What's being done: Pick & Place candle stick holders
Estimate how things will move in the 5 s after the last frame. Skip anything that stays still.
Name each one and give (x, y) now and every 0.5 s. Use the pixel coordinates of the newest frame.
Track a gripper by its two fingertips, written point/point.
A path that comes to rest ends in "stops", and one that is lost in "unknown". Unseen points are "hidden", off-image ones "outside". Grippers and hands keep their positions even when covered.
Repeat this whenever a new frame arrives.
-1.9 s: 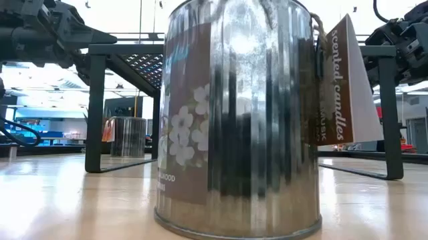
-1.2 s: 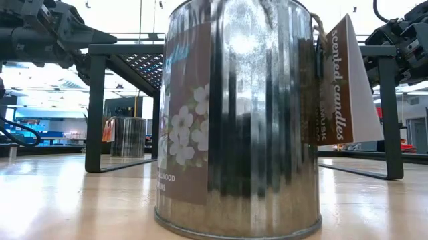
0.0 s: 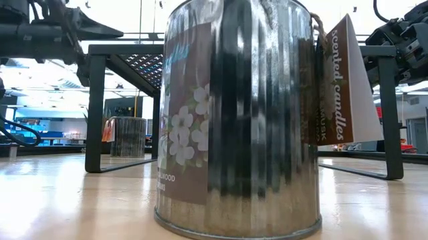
robot's left gripper: (127, 56)/(124, 36) (117, 72)/(122, 55) (121, 76)/(125, 57) stops
robot's right gripper: (339, 70)/(332, 77) (332, 45)/(327, 56) (339, 13)/(332, 30) outside/(321, 13) outside outside/(274, 6) (259, 5)/(267, 10) (267, 11)/(280, 14) (278, 13)/(297, 13) (282, 19)/(305, 22) (286, 62)/(305, 67)

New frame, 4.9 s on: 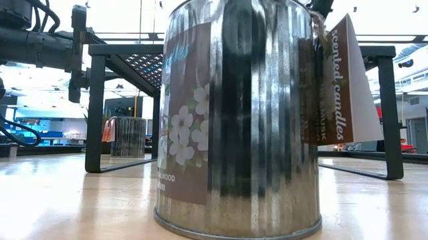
robot's right gripper: (289, 54)/(309, 60) (294, 91)/(306, 94) (286, 97)/(298, 99) (295, 125)/(304, 123) (283, 126)/(293, 124) (283, 132)/(293, 129) (281, 137)/(294, 134) (277, 135)/(290, 134) (276, 103)/(287, 105) outside/(285, 20) (289, 23)/(296, 40)

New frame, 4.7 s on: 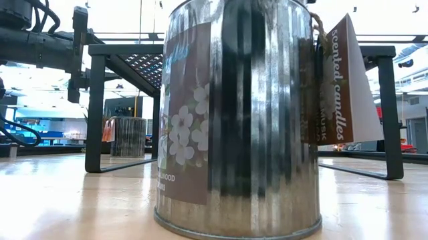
robot's right gripper: outside/(289, 14) (280, 33)/(288, 48) (278, 34)/(285, 48) (273, 31)/(280, 47) (268, 27)/(274, 46) (269, 23)/(274, 45) (257, 11)/(265, 28) (235, 45)/(248, 54) (220, 91)/(234, 97) (215, 105)/(228, 109) (220, 122)/(232, 124)

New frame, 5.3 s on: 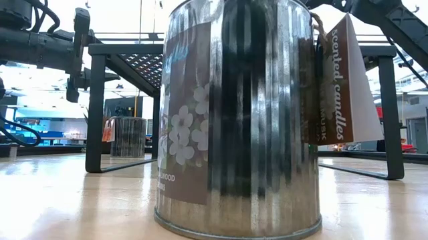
robot's right gripper: (216, 121)/(228, 123) (212, 121)/(223, 123) (214, 121)/(221, 123) (218, 122)/(219, 123) (212, 118)/(215, 119) (205, 112)/(212, 117) (201, 113)/(209, 117) (199, 119)/(207, 123) (198, 126)/(203, 128) (204, 122)/(205, 123) (210, 81)/(211, 82)

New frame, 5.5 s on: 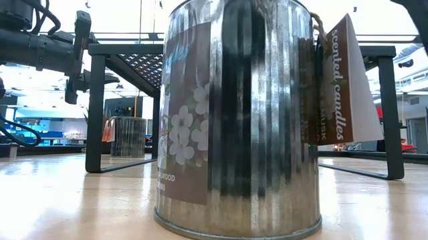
robot's left gripper: (120, 79)/(125, 61) (120, 79)/(125, 61) (121, 78)/(126, 60) (123, 77)/(126, 58) (123, 77)/(126, 58) (123, 77)/(127, 58) (113, 55)/(120, 41) (124, 77)/(137, 62) (123, 105)/(139, 95) (121, 113)/(138, 105) (123, 113)/(140, 104)
robot's right gripper: (231, 18)/(231, 18) outside outside outside outside outside outside outside outside outside outside

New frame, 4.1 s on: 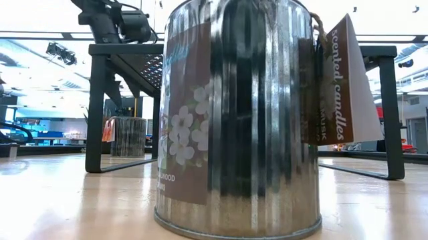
robot's left gripper: (123, 107)/(139, 98) (121, 113)/(138, 105) (123, 114)/(140, 106) (125, 128)/(142, 122) (126, 129)/(144, 123) (128, 123)/(145, 116) (128, 123)/(145, 114) (128, 123)/(146, 113) (129, 123)/(148, 113) (130, 134)/(148, 126) (131, 135)/(147, 131)

